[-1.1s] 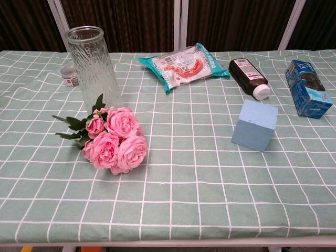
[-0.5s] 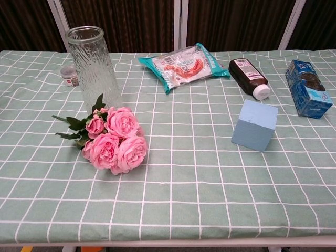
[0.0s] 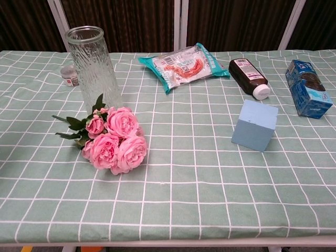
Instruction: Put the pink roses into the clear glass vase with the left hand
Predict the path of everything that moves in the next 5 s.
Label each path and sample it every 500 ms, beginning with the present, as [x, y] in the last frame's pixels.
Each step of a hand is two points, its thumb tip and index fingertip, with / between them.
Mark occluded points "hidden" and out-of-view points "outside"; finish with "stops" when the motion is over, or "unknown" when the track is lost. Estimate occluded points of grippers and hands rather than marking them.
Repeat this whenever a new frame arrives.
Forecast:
pink rose bouquet: [108, 138] [108, 138] [109, 138] [110, 137] [110, 137] [111, 138] [109, 141] [93, 144] [47, 115] [4, 69] hidden
left robot hand: outside [14, 167]/[72, 99] [49, 169]/[108, 108] [71, 164]/[127, 109] [87, 163]/[139, 109] [101, 170]/[150, 118] [114, 170]/[151, 126] [111, 166]/[126, 142] [72, 129]/[78, 104] [5, 70]/[7, 42] outside

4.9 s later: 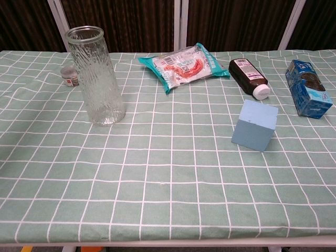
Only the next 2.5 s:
pink rose bouquet: hidden hidden hidden [61, 6] [77, 18] [83, 22]

